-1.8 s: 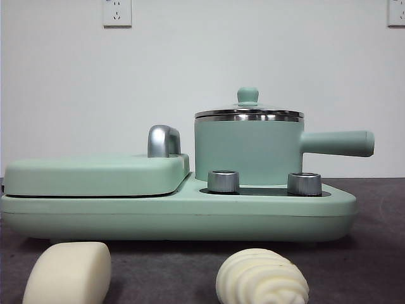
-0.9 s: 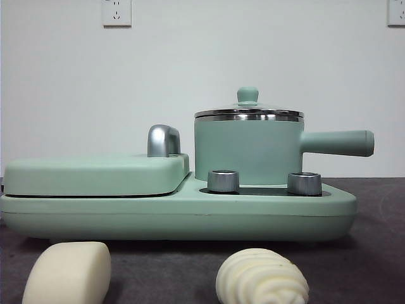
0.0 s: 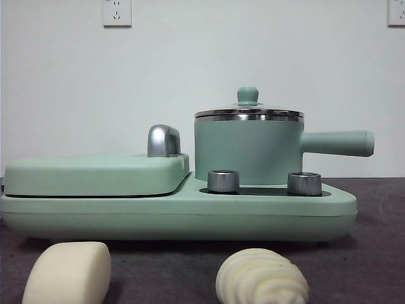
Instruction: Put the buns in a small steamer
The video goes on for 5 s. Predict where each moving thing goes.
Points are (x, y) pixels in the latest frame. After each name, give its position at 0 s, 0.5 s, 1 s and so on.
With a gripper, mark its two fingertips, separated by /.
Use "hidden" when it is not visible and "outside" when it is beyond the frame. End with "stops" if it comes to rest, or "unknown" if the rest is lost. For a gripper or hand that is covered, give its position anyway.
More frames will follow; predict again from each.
glass pot lid with green knob: (249, 108) (249, 108) (249, 108) (249, 108) (249, 108) (249, 108) (249, 108) (249, 108) (249, 108) (249, 108) (246, 101)
left gripper: outside outside (100, 24)/(104, 18) (127, 20)/(141, 9) (167, 29)/(187, 15) (216, 55)/(238, 43) (240, 82)/(261, 73) (244, 100)/(264, 93) (251, 102)/(264, 98) (255, 101)/(264, 98) (252, 92)/(261, 88)
right gripper: outside outside (363, 3)/(368, 7) (358, 7)/(371, 12) (354, 9)/(372, 14) stops

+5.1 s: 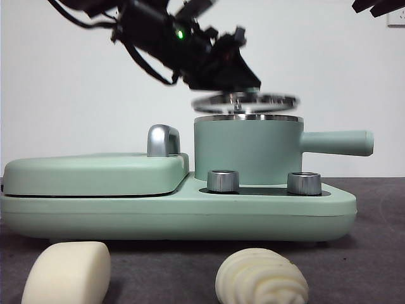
glass pot lid with green knob: (246, 99) (227, 52) (149, 39) (85, 27) (56, 18) stops
smooth white bun: (68, 279) (68, 279) (68, 279) (68, 279) (68, 279) (68, 279) (68, 278) (88, 252) (159, 100) (244, 27) (253, 36)
left gripper: (251, 89)/(260, 85) (233, 39)/(242, 33) (161, 33)/(170, 25) (100, 23)/(109, 16) (71, 11)/(80, 5) stops
right gripper: (354, 9)/(372, 15) (353, 9)/(371, 14) (313, 4)/(328, 9) (244, 11)/(260, 23) (127, 72)/(152, 85) (51, 228)/(94, 208) (24, 303)/(74, 287) (72, 291)/(113, 263) (135, 114)/(188, 112) (225, 27)/(265, 44) (237, 37)/(269, 45)

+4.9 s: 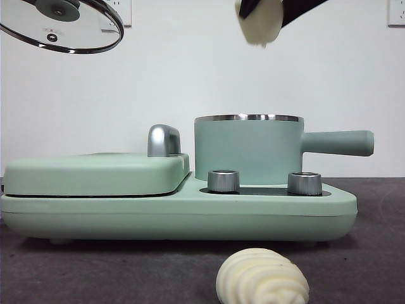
smooth white bun: (259, 17) (236, 84) (230, 121) hidden hidden hidden hidden hidden hidden hidden hidden
swirled white bun: (262, 282) (262, 282) (262, 282) (262, 282) (262, 282) (262, 282) (262, 282) (262, 282) (262, 282) (260, 283) (291, 220)
right gripper: (242, 16)/(276, 27) (223, 88)/(252, 90) (219, 126)/(241, 128) (215, 139)/(241, 141) (215, 116)/(245, 119) (218, 46)/(249, 66) (221, 47)/(247, 69) (228, 91)/(249, 106) (252, 248)/(278, 230) (254, 296)/(280, 279) (286, 240)/(321, 229)

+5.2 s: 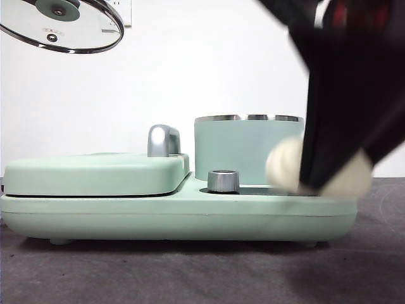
glass pot lid with green knob: (56, 18) (56, 18) (56, 18) (56, 18) (56, 18) (56, 18) (56, 18) (56, 18) (66, 27) (111, 44) (193, 64)
swirled white bun: (319, 166) (311, 34) (285, 33) (257, 95) hidden hidden hidden hidden hidden hidden hidden
left gripper: (70, 11)/(79, 4) (70, 11)/(79, 4) (70, 11)/(79, 4) (70, 11)/(79, 4) (70, 11)/(79, 4) (70, 11)/(79, 4) (70, 11)/(79, 4) (70, 11)/(79, 4) (82, 20)/(91, 12) (125, 38)/(134, 31) (202, 53)/(211, 46)
right gripper: (309, 186)/(354, 174) (297, 34)/(333, 51) (270, 36)/(301, 48) (245, 101)/(273, 104) (242, 143)/(267, 144) (229, 88)/(264, 94) (216, 4)/(252, 9) (236, 22)/(277, 35) (300, 31)/(341, 42) (360, 22)/(403, 30) (376, 13)/(404, 23)

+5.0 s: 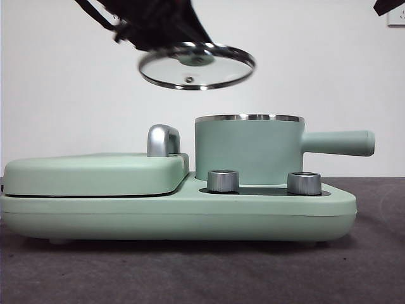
glass pot lid with green knob: (197, 65) (228, 87) (239, 98) (244, 103) (245, 105) (247, 106) (250, 106) stops
left gripper: (205, 53)/(214, 46) (234, 75)/(243, 70) (244, 88)/(253, 83) (249, 94)/(258, 90) (252, 97)/(259, 93) (254, 98)/(262, 94) (257, 99)/(265, 95) (255, 100)/(264, 97) (254, 100)/(264, 97) (228, 99)/(255, 93) (189, 79)/(217, 64)
right gripper: (377, 13)/(404, 23) (387, 26)/(404, 36) (390, 30)/(404, 40) (390, 30)/(404, 40) (390, 30)/(404, 40) (390, 30)/(404, 40) (391, 31)/(404, 41) (391, 31)/(404, 41) (391, 31)/(404, 41) (391, 31)/(404, 41) (388, 29)/(404, 40)

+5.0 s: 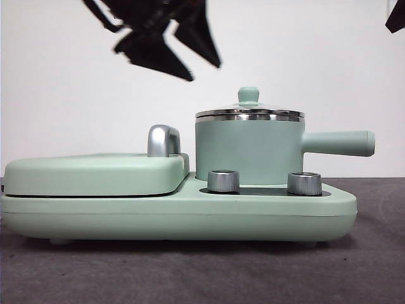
left gripper: (192, 80)/(219, 65) (136, 61)/(164, 42) (62, 65)/(91, 45) (50, 64)/(64, 54) (48, 63)/(53, 58) (38, 51)/(42, 46) outside outside outside outside outside
right gripper: (389, 30)/(404, 40) (355, 22)/(402, 33) (285, 38)/(329, 52) (283, 41)/(305, 48) (283, 42)/(289, 45) (284, 42)/(288, 46) (284, 42)/(288, 46) (284, 42)/(288, 46) (284, 42)/(288, 46) (284, 42)/(288, 46) (359, 65)/(363, 69)

